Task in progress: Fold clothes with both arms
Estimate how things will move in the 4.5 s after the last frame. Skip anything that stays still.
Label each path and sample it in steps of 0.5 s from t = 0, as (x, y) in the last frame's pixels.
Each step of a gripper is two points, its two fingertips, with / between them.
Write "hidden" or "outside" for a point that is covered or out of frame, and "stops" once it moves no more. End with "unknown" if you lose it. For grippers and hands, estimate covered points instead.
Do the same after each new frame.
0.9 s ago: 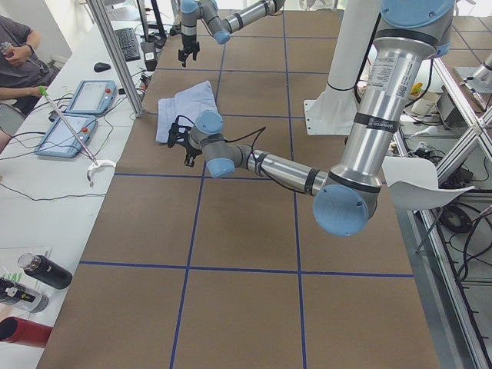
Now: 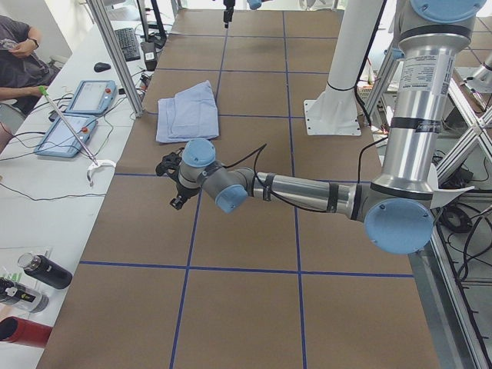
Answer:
robot's left gripper: (179, 207)/(188, 198) (192, 222)/(201, 211) (208, 215)/(217, 203) (206, 214)/(222, 194) (206, 213)/(222, 193) (206, 210)/(222, 190) (206, 213)/(221, 193) (212, 223)/(226, 201) (217, 213)/(231, 192) (220, 208)/(234, 186)
robot's right gripper: (226, 28)/(230, 22) (251, 15)/(252, 9) (254, 13)/(254, 7) stops

